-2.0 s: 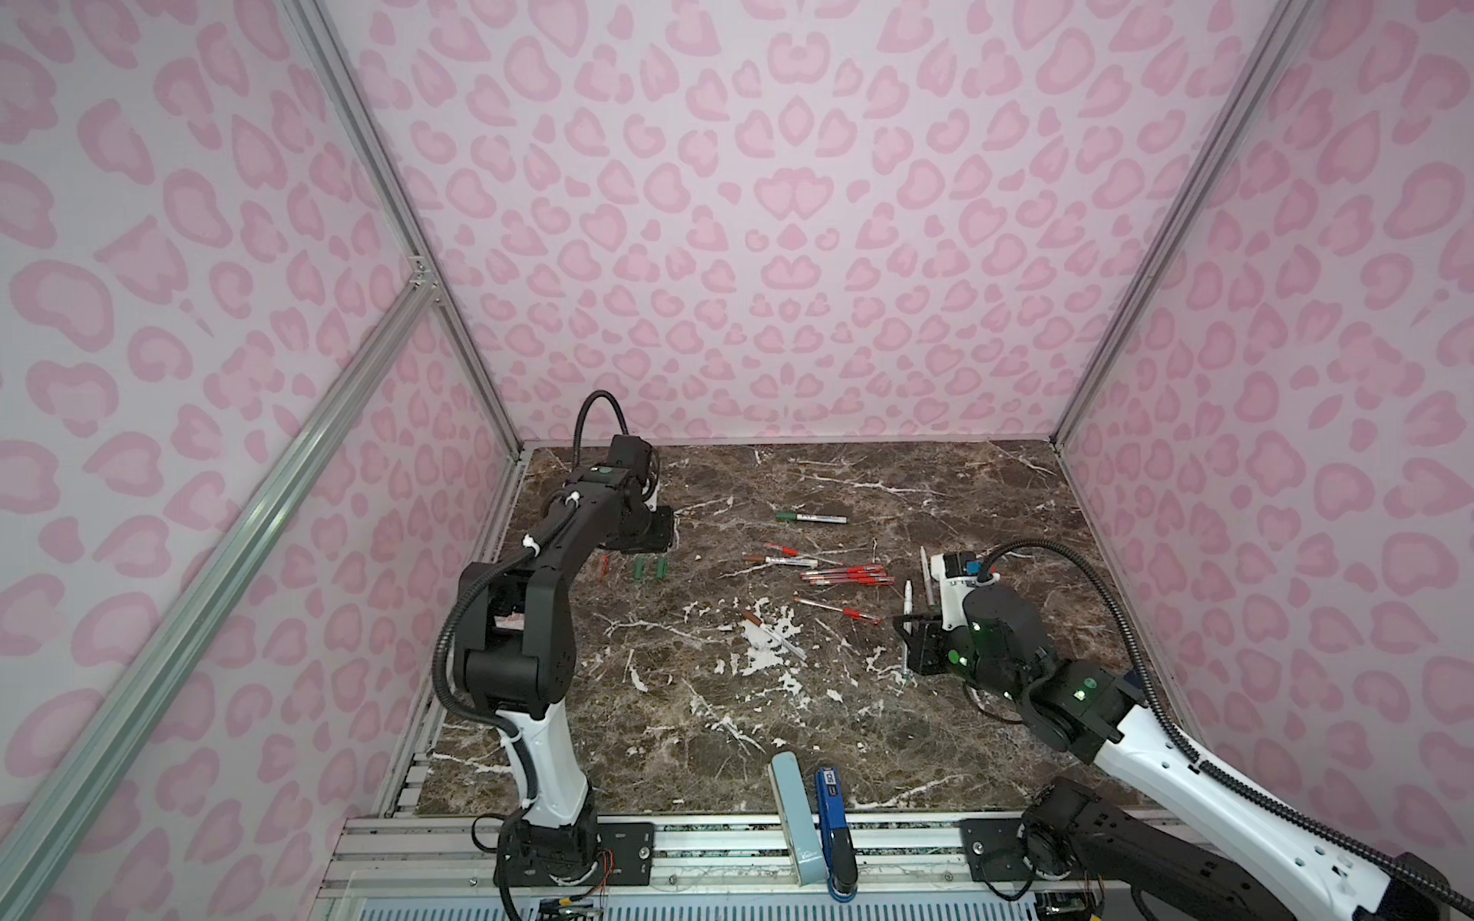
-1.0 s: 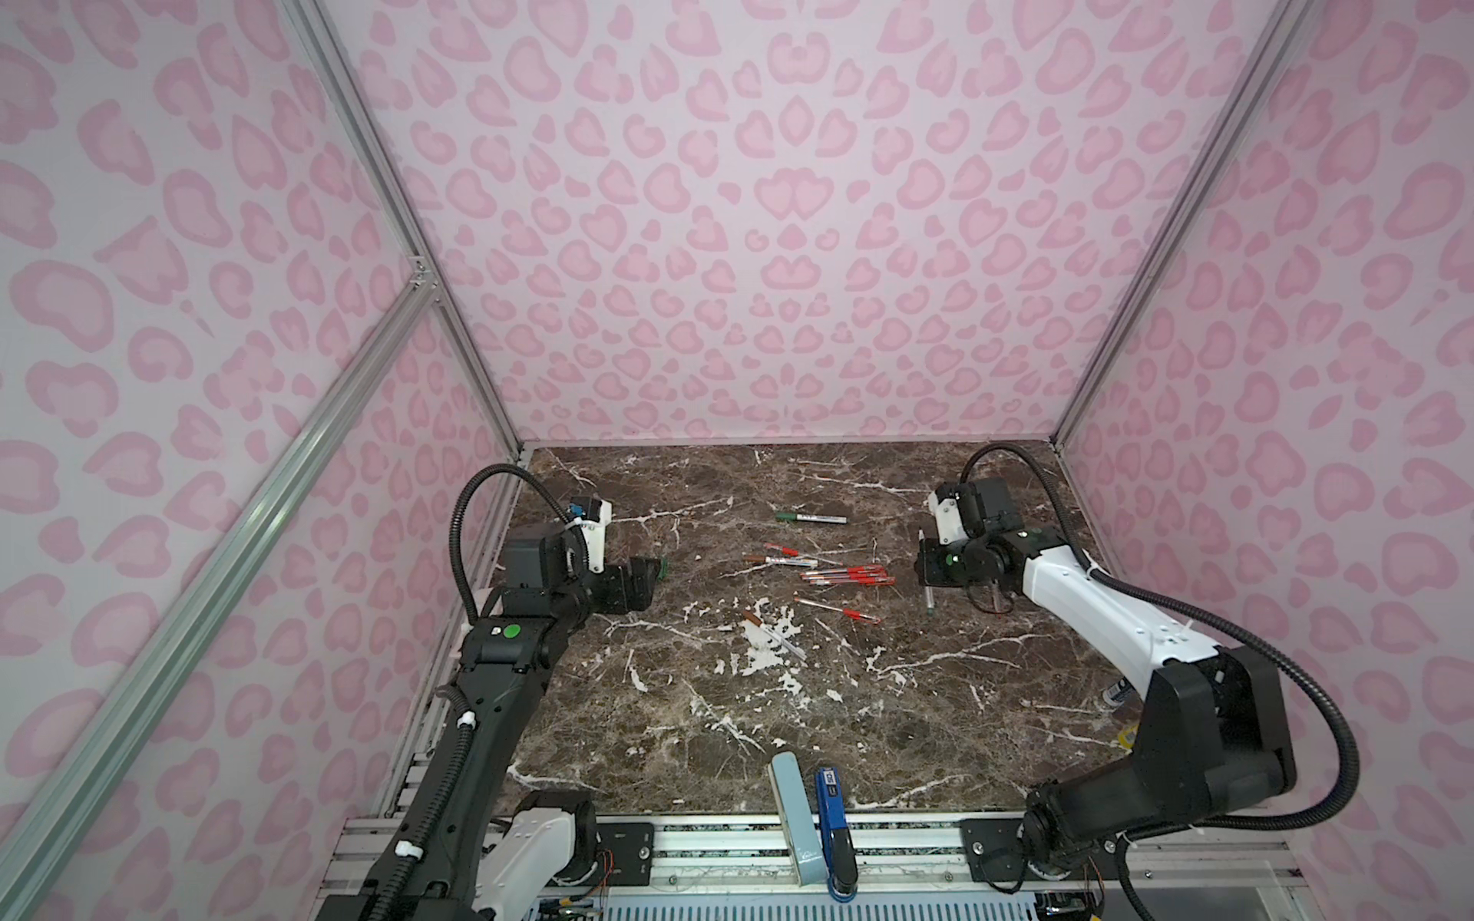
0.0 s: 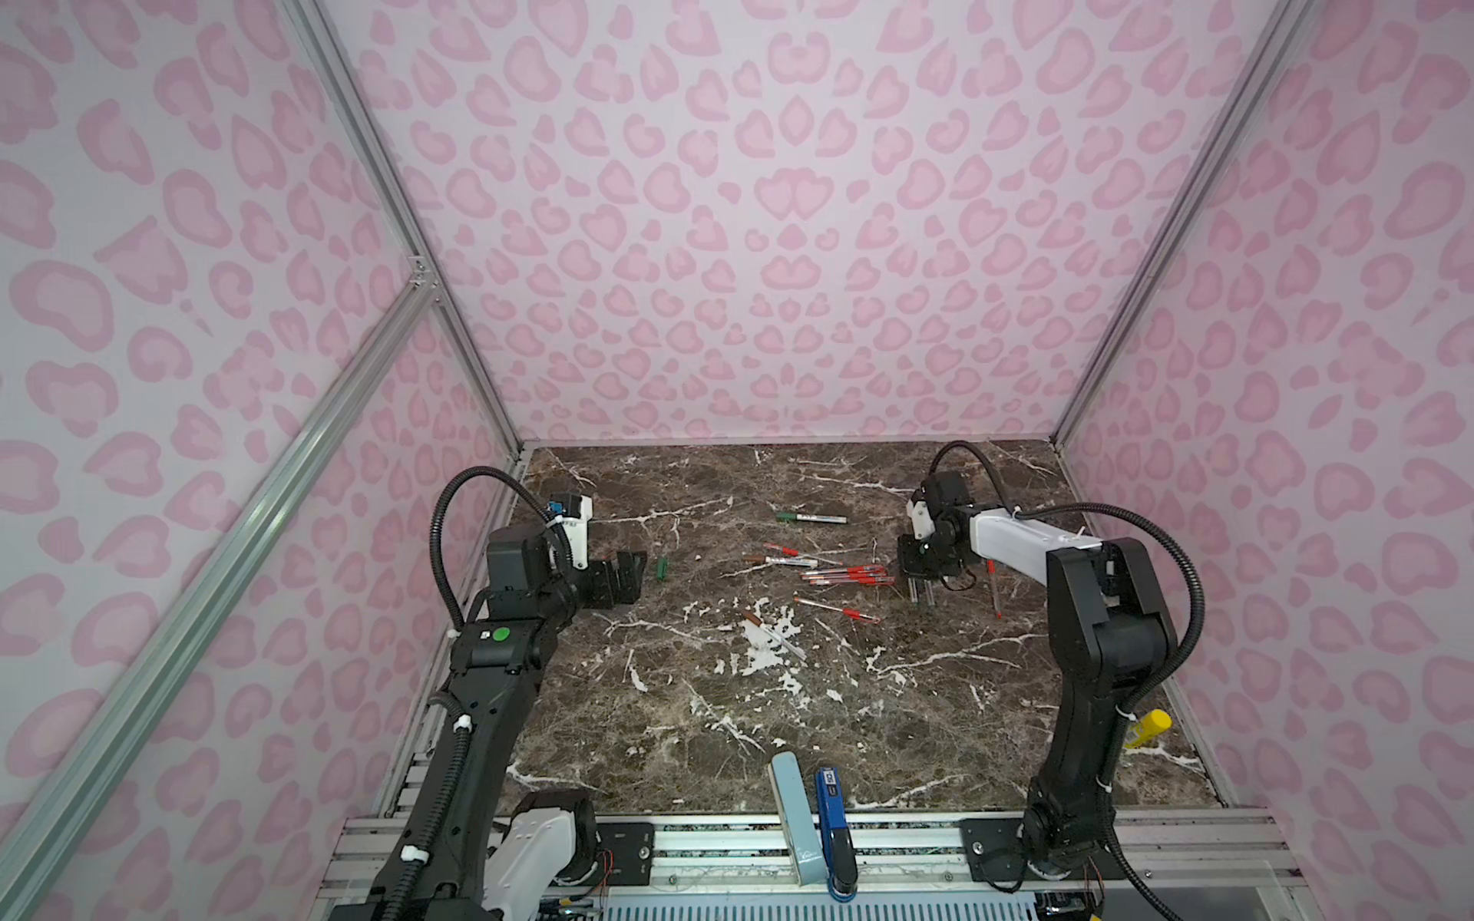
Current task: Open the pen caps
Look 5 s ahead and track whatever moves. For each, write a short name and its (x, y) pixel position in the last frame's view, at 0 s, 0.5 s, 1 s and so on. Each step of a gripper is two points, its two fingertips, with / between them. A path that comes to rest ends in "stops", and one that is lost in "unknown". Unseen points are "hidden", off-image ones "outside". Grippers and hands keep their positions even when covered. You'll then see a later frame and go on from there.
white marker: (813, 518) (813, 518) (813, 518) (813, 518) (813, 518) (813, 521) (820, 522) (837, 515) (854, 508) (854, 518) (778, 570)
green marker cap: (785, 518) (785, 518) (785, 518) (785, 518) (785, 518) (785, 522) (792, 522) (810, 508) (828, 494) (828, 494) (760, 539)
right gripper: (903, 571)/(914, 571) (898, 571)/(917, 571) (871, 520)/(890, 526) (814, 495)/(828, 504) (800, 507)/(812, 516) (804, 517)/(813, 525) (815, 521)/(822, 527) (831, 517)/(838, 519) (847, 513)/(854, 511) (847, 525)/(854, 518) (775, 578)/(784, 572)

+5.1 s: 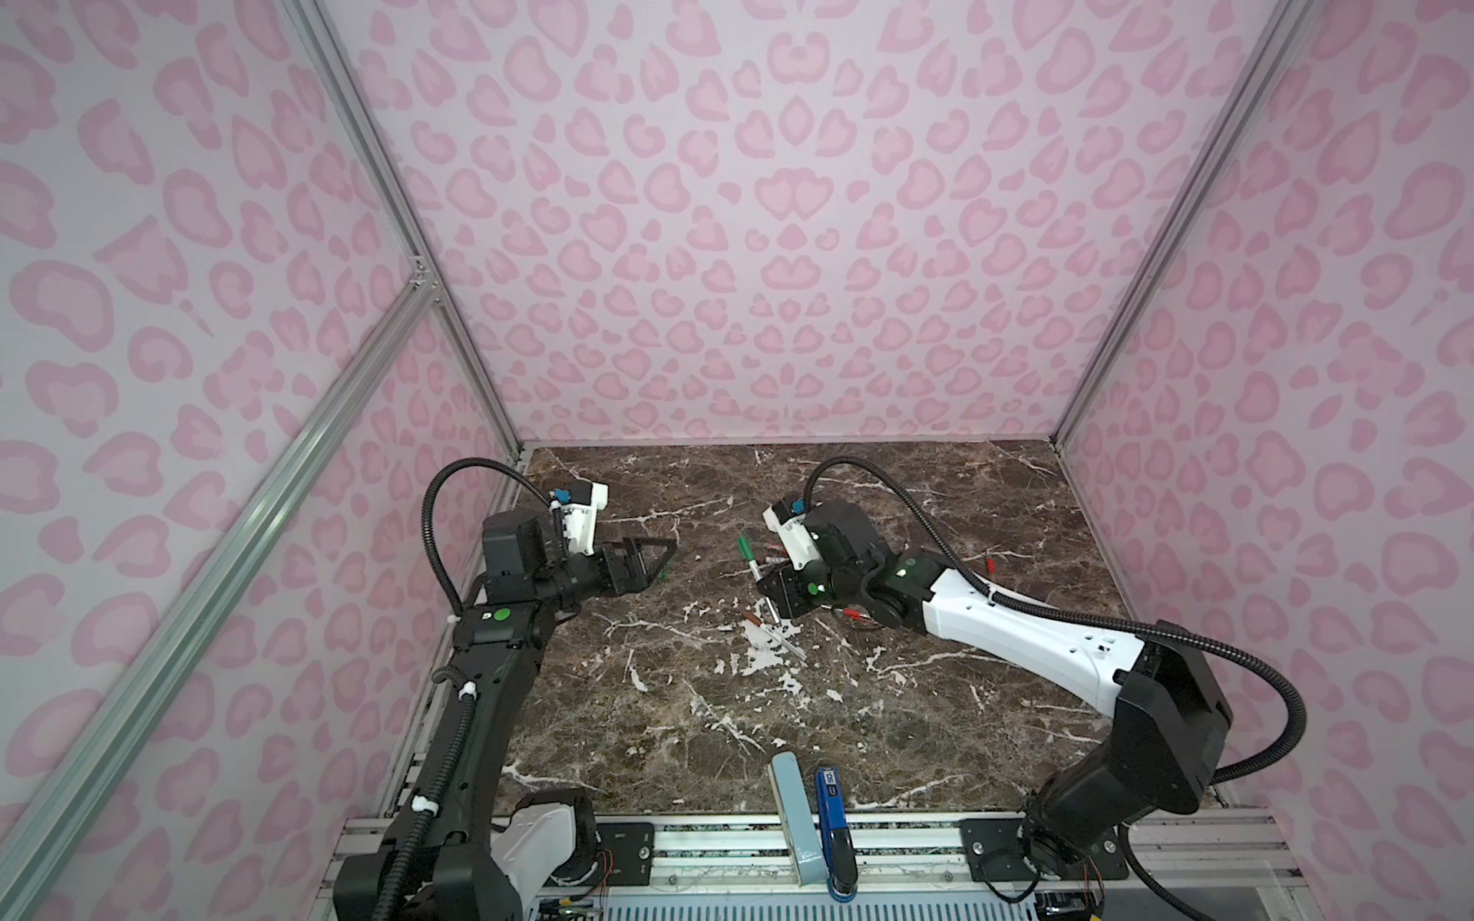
white marker: (762, 580) (719, 602) (706, 608) (700, 608) (698, 611) (719, 626) (772, 627) (827, 624) (861, 629) (887, 622) (924, 600)
green marker cap: (746, 548) (705, 570) (693, 576) (691, 576) (688, 579) (674, 560) (671, 550) (682, 559) (689, 566) stops
left gripper: (649, 580)/(677, 543) (681, 581)/(702, 558) (693, 568)/(700, 560) (693, 567)/(697, 560) (688, 572)/(693, 565) (674, 550)/(679, 542) (671, 543)/(675, 534) (682, 555)/(685, 546) stops
right gripper: (760, 589)/(769, 583) (716, 608)/(726, 604) (702, 612)/(711, 608) (695, 613)/(704, 608) (690, 614)/(701, 610) (711, 630)/(722, 625) (766, 632)/(776, 629) (822, 629)/(832, 626) (855, 634)/(866, 632) (882, 627)/(892, 624) (918, 604)/(929, 602)

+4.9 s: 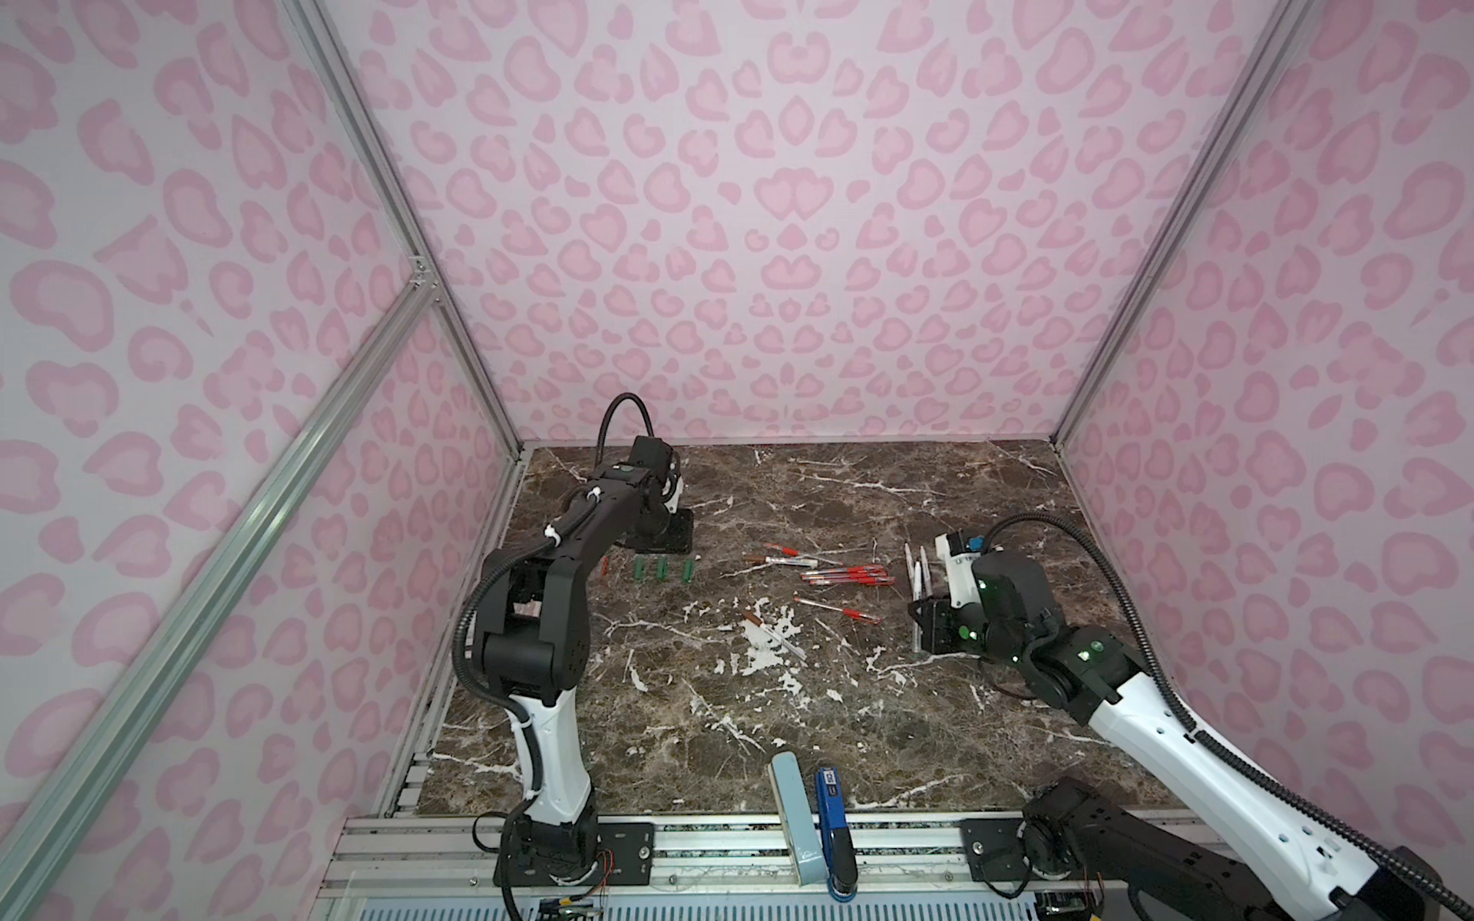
white marker: (917, 606) (956, 576) (958, 561) (945, 568) (938, 573) stops
left gripper: (686, 548)/(691, 527) (689, 578)/(698, 550) (670, 606)/(685, 569) (648, 595)/(657, 559) (642, 591)/(651, 554) stops
right gripper: (910, 610)/(921, 608) (949, 578)/(960, 578) (951, 562)/(962, 562) (938, 563)/(950, 563) (932, 569)/(945, 569) (925, 567)/(943, 568) (908, 558)/(927, 564) (841, 582)/(859, 587) (799, 585)/(818, 592) (799, 597)/(816, 601) (820, 616)/(834, 620)

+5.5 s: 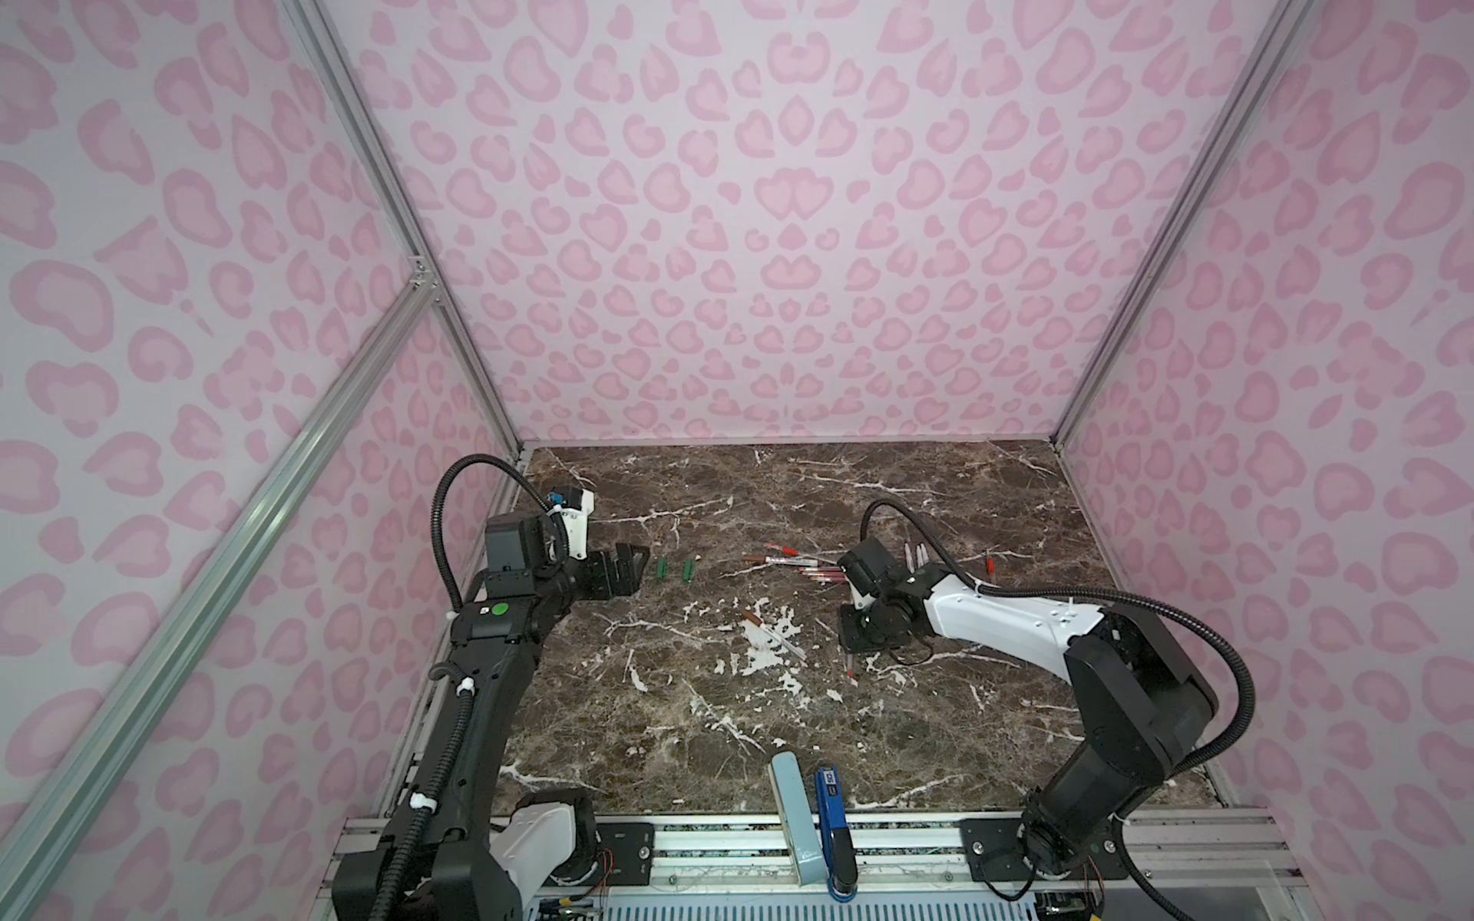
red gel pen: (845, 624) (844, 625) (832, 614) (760, 605) (715, 610) (708, 610) (704, 609) (718, 627) (775, 640) (840, 623) (873, 628)
clear red pen cap: hidden hidden (824, 573) (748, 557) (699, 566) (692, 566) (688, 566) (673, 558) (635, 534) (607, 542) (596, 554)
left gripper: (640, 585)/(649, 548) (638, 583)/(648, 546) (645, 583)/(660, 547) (670, 586)/(695, 553) (690, 577)/(710, 554) (692, 561)/(701, 552) (688, 561)/(695, 552) (672, 551)/(679, 543) (633, 525)/(637, 517) (607, 539)/(610, 527) (597, 549)/(603, 537)
right gripper: (841, 635)/(852, 638) (837, 634)/(849, 634) (828, 623)/(839, 622) (755, 608)/(767, 606) (708, 611)/(720, 606) (701, 614)/(713, 610) (695, 614)/(707, 609) (709, 631)/(720, 626) (767, 642)/(778, 638) (833, 624)/(844, 622) (866, 630)/(877, 628)

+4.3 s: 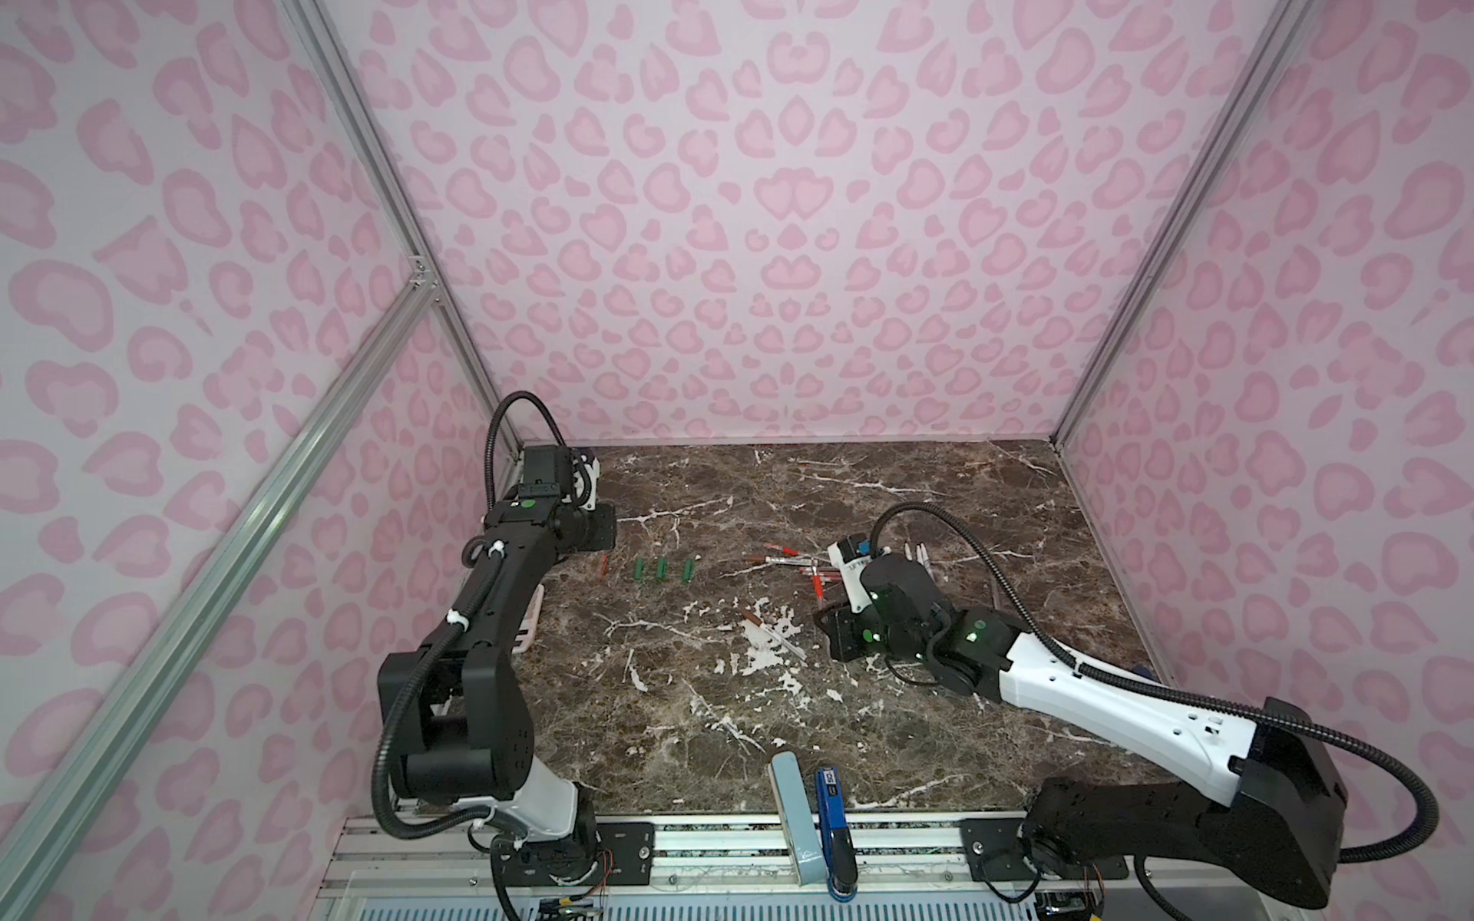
red gel pen: (822, 619) (866, 629) (884, 627) (903, 626) (922, 611) (945, 591) (967, 571) (967, 583) stops
clear red pen cap: (613, 536) (599, 550) (591, 560) (583, 569) hidden hidden hidden hidden hidden hidden hidden
left gripper: (613, 534)/(615, 523) (599, 546)/(603, 534) (594, 554)/(603, 542) (590, 562)/(603, 550) (601, 566)/(616, 543) (622, 586)/(636, 556) (643, 606)/(656, 569) stops
right gripper: (815, 619)/(827, 617) (859, 631)/(871, 629) (876, 629)/(888, 626) (894, 626)/(905, 624) (913, 612)/(925, 611) (937, 591)/(948, 590) (960, 569)/(972, 569) (961, 579)/(973, 579) (963, 584)/(977, 584) (953, 569)/(971, 572) (866, 553)/(884, 560)

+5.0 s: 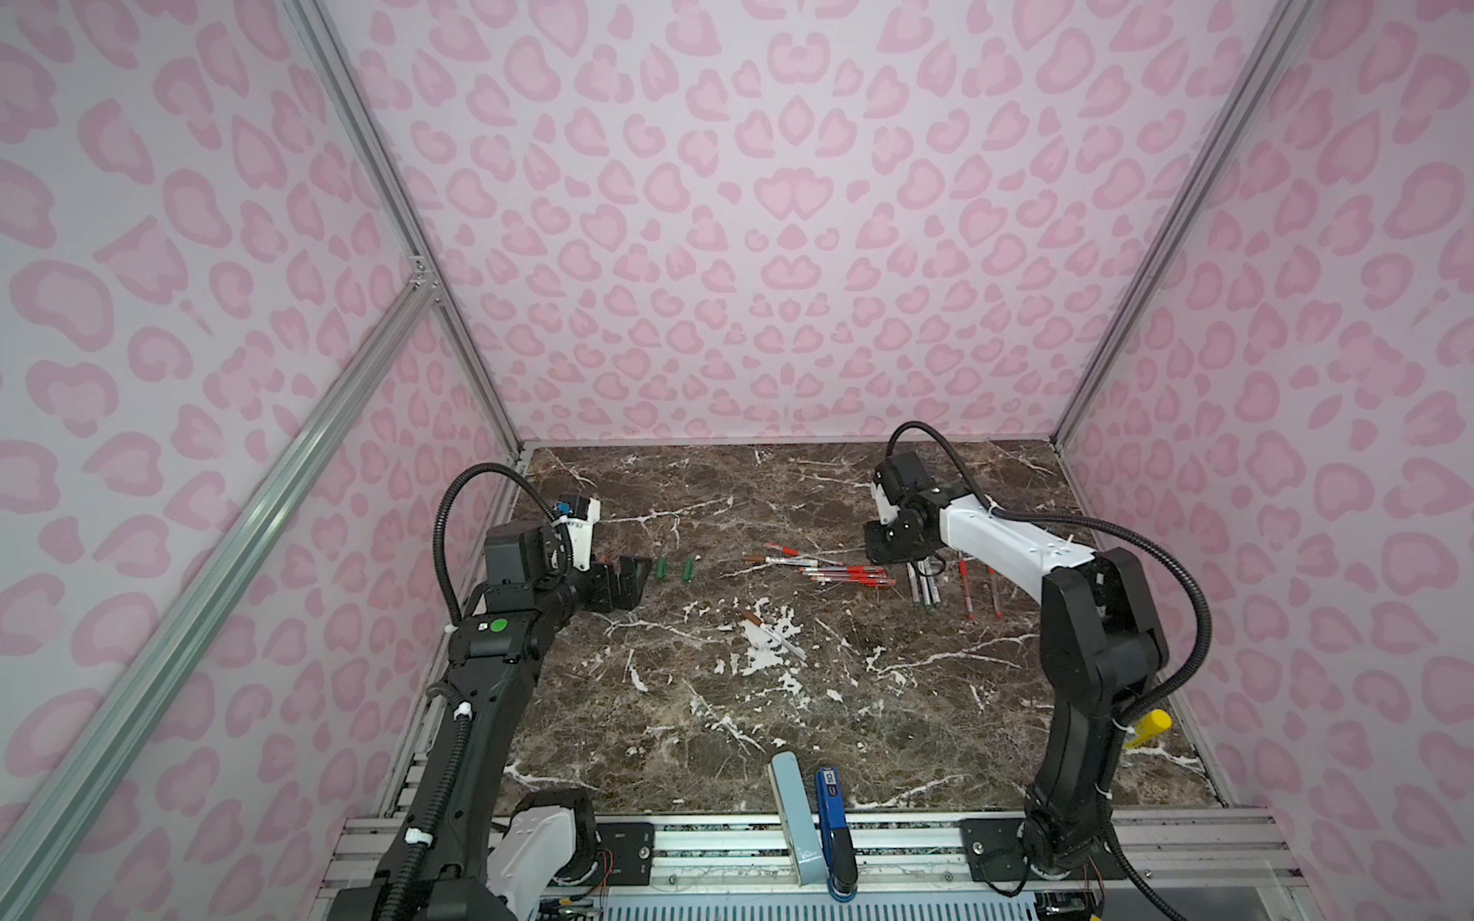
right gripper: (866, 553)/(884, 560) (843, 569)/(861, 573) (845, 577)/(863, 580) (839, 584)/(857, 588) (833, 588)/(852, 593) (832, 583)/(850, 587) (830, 577)/(849, 581) (828, 573)/(846, 578) (834, 601)/(853, 606) (836, 587)/(854, 591) (836, 571)/(854, 576)

